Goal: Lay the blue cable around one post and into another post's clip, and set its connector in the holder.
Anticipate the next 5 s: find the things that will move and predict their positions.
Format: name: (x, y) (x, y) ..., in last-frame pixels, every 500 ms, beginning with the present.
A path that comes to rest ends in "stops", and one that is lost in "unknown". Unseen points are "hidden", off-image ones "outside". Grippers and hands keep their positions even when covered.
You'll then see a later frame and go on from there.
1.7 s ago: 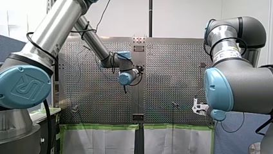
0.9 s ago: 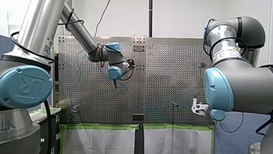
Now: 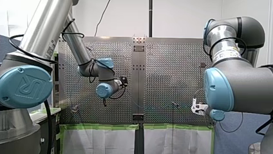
blue cable with connector: (125, 89) (125, 89) (125, 88) (125, 88) (129, 84) (130, 84) (130, 85) (130, 85) (131, 84) (132, 80) (133, 81)
robot's left gripper: (126, 81) (121, 90) (118, 95) (120, 92) stops
robot's right gripper: (202, 107) (202, 107) (202, 107) (202, 107) (210, 102) (208, 96) (205, 96) (203, 93) (199, 82) (197, 73) (199, 66)

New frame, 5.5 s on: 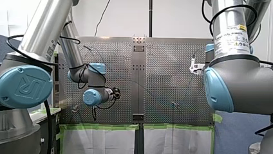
robot's right gripper: (203, 68) (207, 62) (209, 62) (209, 64) (206, 65) (204, 65) (202, 65) (202, 64) (203, 63) (203, 65) (206, 65)

